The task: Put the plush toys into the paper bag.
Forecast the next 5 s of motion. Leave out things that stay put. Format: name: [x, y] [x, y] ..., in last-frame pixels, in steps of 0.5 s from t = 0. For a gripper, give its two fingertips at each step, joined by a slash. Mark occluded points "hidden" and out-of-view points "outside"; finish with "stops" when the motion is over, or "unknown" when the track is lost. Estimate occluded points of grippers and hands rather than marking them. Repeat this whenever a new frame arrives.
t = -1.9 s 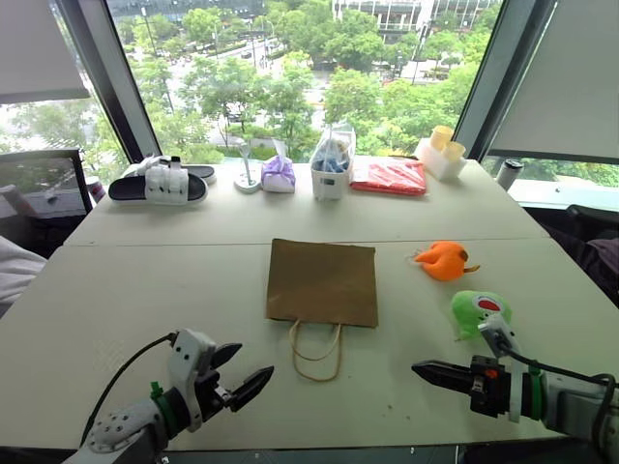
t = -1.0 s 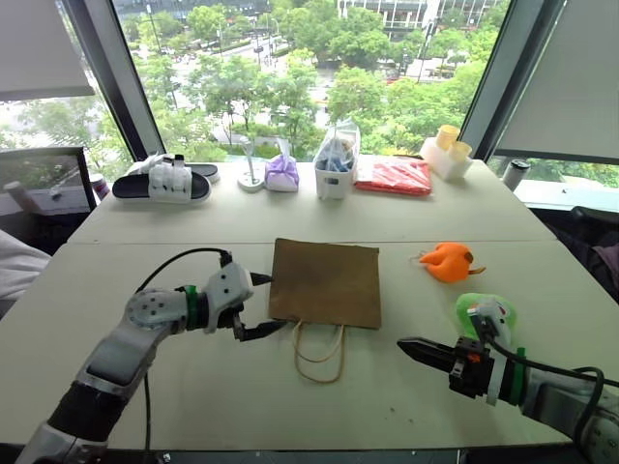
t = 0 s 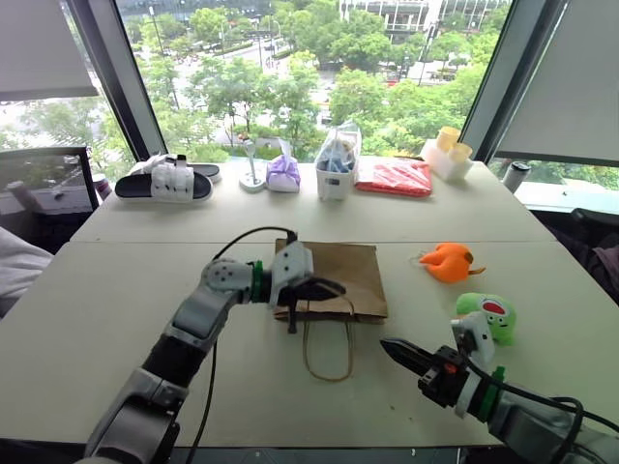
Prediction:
green plush toy: [486, 317] [475, 312] [473, 312] [472, 311] [471, 311] [470, 310] [468, 310] [466, 310] [453, 304] [430, 294] [395, 274]
orange plush toy: [449, 262] [438, 258] stops
left gripper: [345, 289]/[344, 293] [356, 247]/[355, 251] [363, 237]/[362, 241] [369, 227]/[368, 230] [385, 222]/[384, 225] [395, 216]/[394, 218] [393, 218]/[392, 221] [391, 220]/[390, 223] [391, 218]/[390, 221] [388, 214]/[387, 217] [397, 204]/[396, 208]
right gripper: [380, 340]/[380, 343] [346, 284]/[345, 287] [342, 286]/[341, 289] [334, 283]/[332, 286] [327, 284]/[323, 288] [321, 284]/[316, 290] [386, 287]/[376, 298] [450, 290]/[437, 306] [450, 288]/[439, 300] [426, 280]/[420, 287] [393, 260]/[386, 268]

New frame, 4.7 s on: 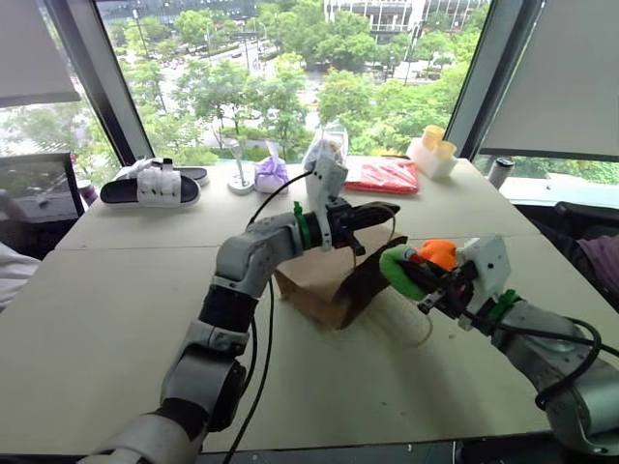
green plush toy: [406, 272] [388, 275] [370, 278] [359, 280] [356, 281] [354, 280] hidden hidden hidden hidden hidden
orange plush toy: [435, 258] [436, 258] [437, 258] [438, 258] [436, 258] [437, 256] [424, 257] [401, 261] [378, 264] [365, 267] [360, 270]
left gripper: [399, 206]/[399, 210] [395, 203]/[394, 206] [391, 200]/[390, 203] [385, 199]/[384, 202] [383, 202]/[382, 205] [380, 200]/[379, 203] [380, 195]/[379, 198] [386, 189]/[385, 193] [391, 183]/[390, 187] [387, 182]/[386, 185] [380, 178]/[379, 181]
right gripper: [404, 257]/[399, 264] [385, 261]/[377, 271] [366, 265]/[356, 278] [376, 256]/[351, 279] [430, 242]/[406, 253] [445, 244]/[431, 250] [428, 248]/[418, 254] [403, 251]/[394, 258] [378, 255]/[371, 263] [378, 255]/[365, 266] [434, 261]/[406, 270]

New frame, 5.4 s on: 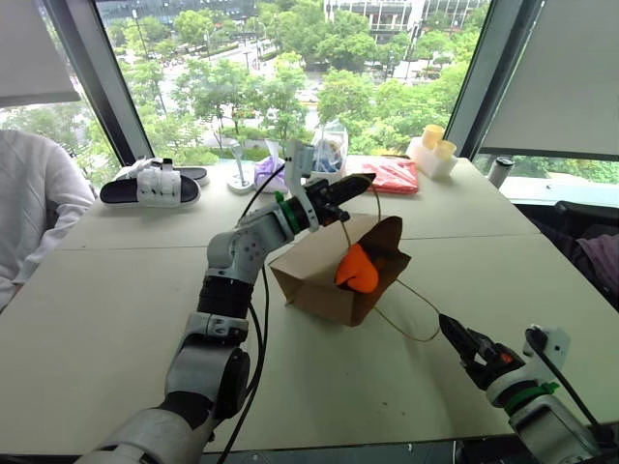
brown paper bag: [340, 270] [340, 270] [368, 264] [371, 277] [376, 280] [381, 283] [383, 284] [387, 285] [426, 276] [387, 291] [378, 289]
orange plush toy: [358, 270] [358, 270] [376, 263] [374, 271] [375, 273] [375, 276] [377, 276] hidden hidden hidden hidden
left gripper: [375, 174]/[374, 177] [376, 173]/[375, 176] [362, 155]/[361, 158] [337, 198]/[342, 206] [325, 237]/[340, 252] [314, 276]/[338, 299] [339, 279]/[362, 309] [362, 294]/[364, 298] [376, 261]/[377, 264] [339, 278]/[339, 281] [309, 254]/[315, 281]
right gripper: [441, 313]/[438, 316] [425, 308]/[422, 310] [457, 217]/[454, 219] [438, 222]/[435, 224] [411, 261]/[408, 264] [383, 300]/[381, 303] [379, 298]/[377, 301] [389, 301]/[387, 304] [422, 308]/[420, 311] [427, 319]/[425, 322] [423, 322]/[421, 325]

